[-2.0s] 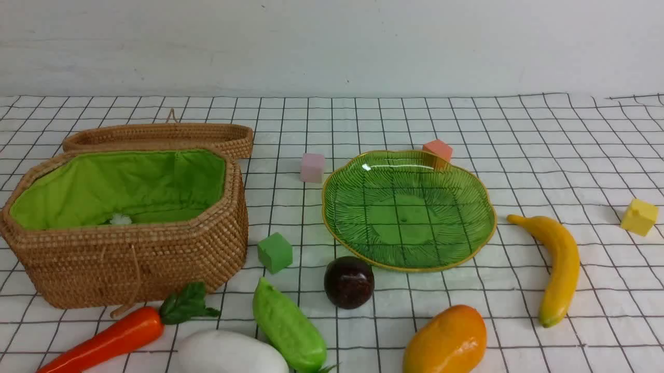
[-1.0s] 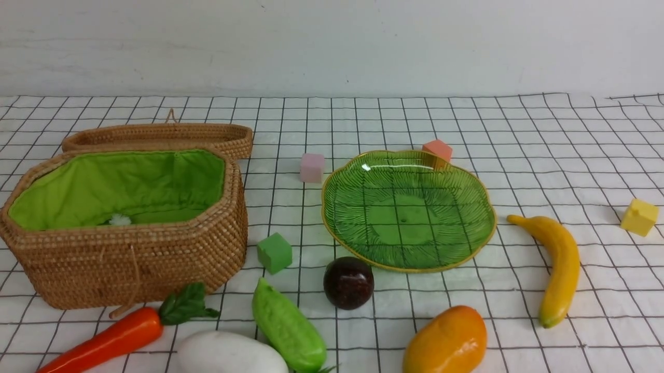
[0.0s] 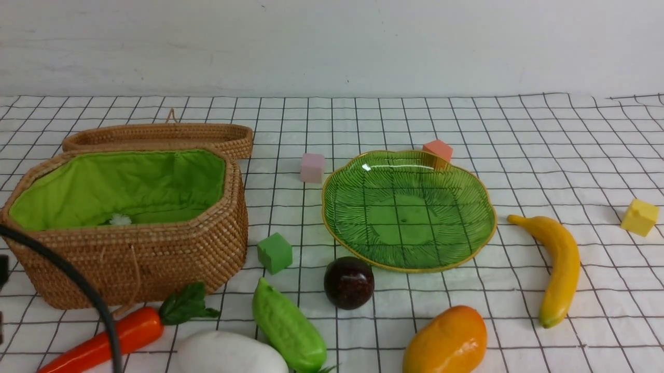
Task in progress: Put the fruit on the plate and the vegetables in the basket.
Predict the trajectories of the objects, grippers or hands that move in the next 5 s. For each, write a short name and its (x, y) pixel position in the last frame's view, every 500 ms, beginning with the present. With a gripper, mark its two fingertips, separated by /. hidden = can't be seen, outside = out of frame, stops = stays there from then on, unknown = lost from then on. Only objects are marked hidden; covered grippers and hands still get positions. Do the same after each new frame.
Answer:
orange carrot with leaves: (127, 333) (127, 333) (131, 335) (133, 304) (122, 216) (115, 163) hidden hidden hidden (154, 222) (154, 222)
green gourd: (289, 327) (289, 327) (289, 327) (289, 327) (289, 327) (289, 327) (289, 327) (289, 328) (289, 329) (284, 311) (261, 215)
robot's left gripper: outside/(4, 270) (82, 351)/(100, 365) (92, 340)/(121, 372) (88, 365)/outside (38, 177)/(53, 202) (93, 177)/(106, 202) (84, 198)/(134, 226) (235, 306)/(288, 302) (263, 303)/(312, 297) (263, 322)/(306, 319) (270, 249)/(313, 244)

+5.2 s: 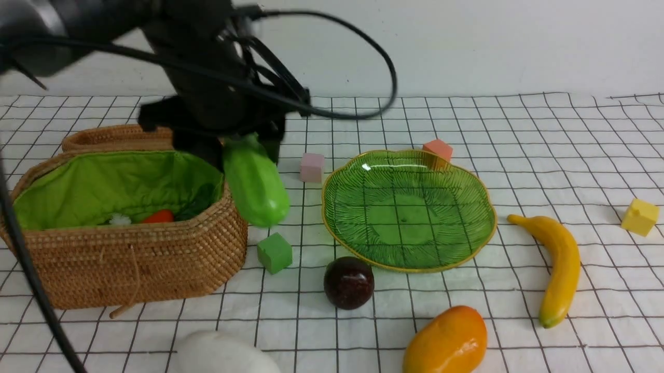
green gourd: (252, 176) (102, 147) (141, 198) hidden hidden hidden hidden hidden hidden hidden hidden
white radish with leaves: (231, 362) (234, 360) (234, 360) (234, 360) (234, 360) (234, 360) (234, 360) (236, 359) (235, 356) (233, 355) (241, 328)
robot's left gripper: (220, 156)/(266, 151) (66, 148)/(109, 128) (94, 167)/(141, 148) (94, 184)/(148, 161) (214, 360)/(261, 333) outside/(262, 354) outside/(261, 356) (219, 372)/(255, 356) (225, 361)/(235, 357) (202, 351)/(266, 332) (214, 367)/(265, 358)

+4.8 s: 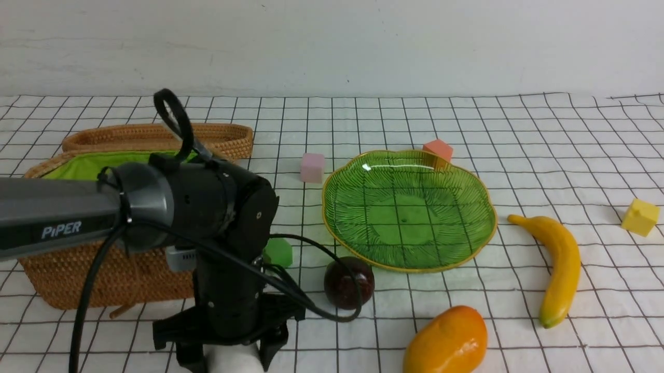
white radish with leaves: (233, 357) (252, 284) (152, 208) (119, 186) (131, 199) (141, 209) stops
robot's left gripper: outside/(260, 364) (221, 266)/(277, 253) (71, 168)/(117, 130) (98, 187)/(140, 150) (43, 112)/(98, 88) outside (38, 353)/(38, 353) (37, 367)/(37, 367) outside outside outside

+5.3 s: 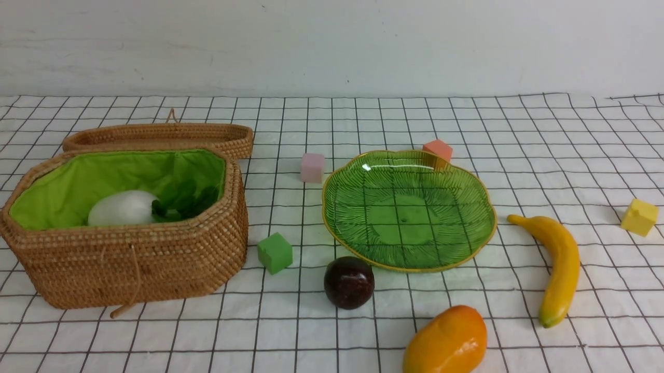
yellow banana: (558, 265) (558, 265) (558, 265) (562, 236) (571, 164) (544, 104) (455, 184) (428, 210) stops
robot's right gripper: outside outside outside (596, 221)/(641, 237) (550, 256)/(577, 261) (531, 77)/(556, 78) (442, 183)/(468, 181) (466, 143)/(513, 152) (443, 360)/(473, 323) (455, 342)/(447, 290) (456, 344)/(445, 291)

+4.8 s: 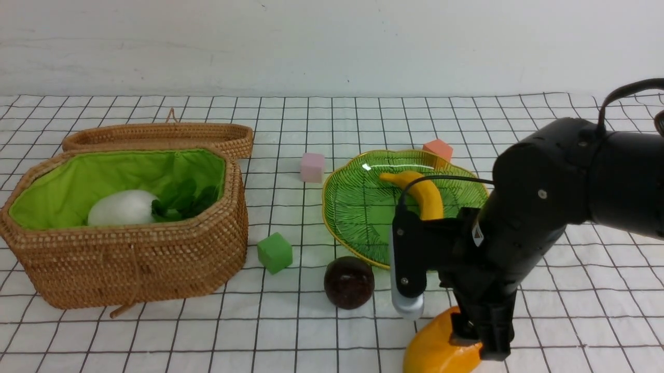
yellow banana: (424, 211) (424, 211) (424, 211) (424, 211) (442, 206) (441, 206) (447, 210) (449, 210) stops
orange mango: (445, 344) (445, 344) (449, 348) (410, 172) (396, 201) (393, 211) (404, 219) (394, 205) (382, 199) (378, 196) (387, 204)
dark purple round fruit: (349, 283) (349, 283) (349, 283) (349, 283) (349, 283) (349, 283) (349, 281) (343, 251) (365, 216) (410, 199) (413, 237)
robot's right gripper: (456, 343)/(447, 291) (452, 353)/(440, 300) outside/(435, 334) (384, 219)/(407, 181) (371, 216)/(405, 207) (350, 219)/(389, 206) (332, 281)/(378, 271) (318, 292)/(357, 282) (378, 163)/(416, 159) (393, 198)/(431, 198) (418, 147)/(462, 146)

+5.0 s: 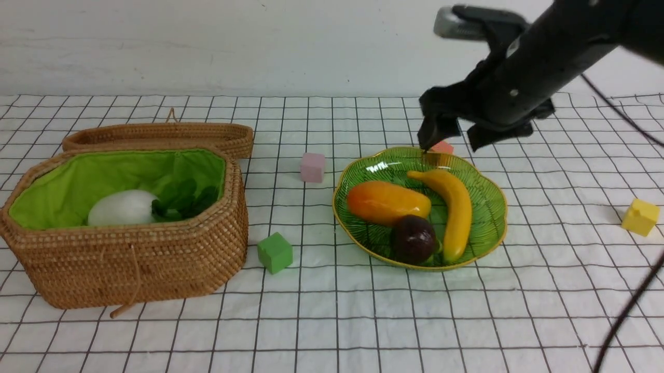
robot's right gripper: (423, 140)/(468, 139) (579, 57)/(595, 56) (643, 19)/(648, 19) outside outside outside stops

